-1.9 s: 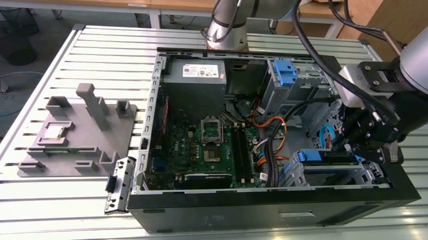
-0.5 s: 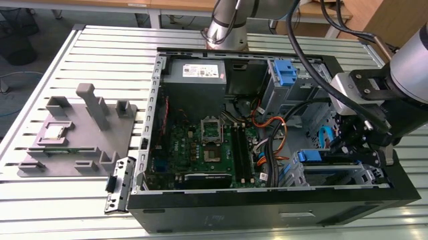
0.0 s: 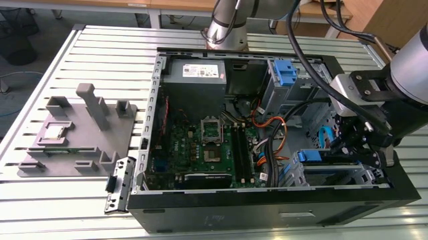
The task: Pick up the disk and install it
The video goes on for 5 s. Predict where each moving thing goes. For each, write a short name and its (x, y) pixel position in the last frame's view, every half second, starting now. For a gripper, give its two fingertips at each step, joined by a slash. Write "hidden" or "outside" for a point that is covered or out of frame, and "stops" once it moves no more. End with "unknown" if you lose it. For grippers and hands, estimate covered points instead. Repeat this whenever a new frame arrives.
gripper: (338, 148)/(339, 151) (338, 148)/(339, 152) (337, 149)/(338, 152) (336, 150)/(337, 153) (335, 150)/(337, 153) (335, 150)/(337, 153) (335, 150)/(337, 154) (335, 148)/(338, 155) (339, 144)/(342, 151) (343, 140)/(346, 147) (343, 139)/(346, 147)

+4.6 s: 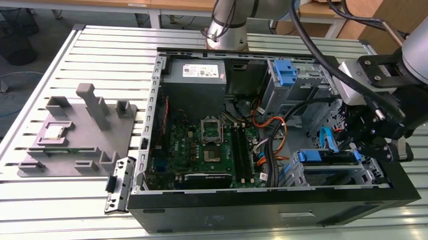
gripper: (343, 140)/(346, 147) (343, 139)/(346, 147) (346, 136)/(350, 143) (346, 136)/(350, 143) (347, 136)/(350, 143) (347, 136)/(351, 143) (348, 136)/(351, 143) (348, 136)/(351, 143) (348, 136)/(351, 143) (347, 134)/(351, 142) (347, 128)/(351, 136)

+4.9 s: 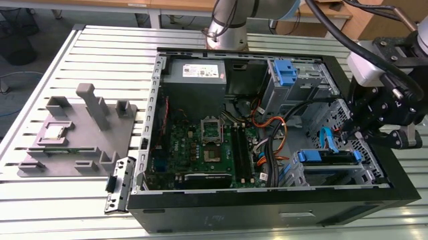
gripper: (347, 130)/(350, 137) (350, 125)/(353, 132) (354, 122)/(358, 129) (359, 119)/(363, 126) (364, 118)/(367, 125) (364, 118)/(368, 125) (364, 116)/(370, 127) (363, 114)/(372, 131) (365, 119)/(374, 135) (363, 119)/(372, 135) (362, 122)/(371, 138)

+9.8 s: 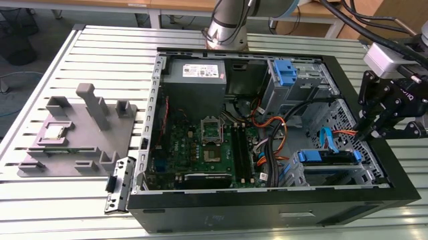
gripper: (361, 130)/(367, 139) (361, 130)/(368, 139) (361, 130)/(368, 139) (363, 128)/(370, 137) (361, 130)/(369, 139) (360, 132)/(368, 141) (360, 132)/(368, 141) (361, 134)/(366, 139) (362, 135)/(365, 138) (355, 136)/(358, 139) (356, 139)/(359, 142)

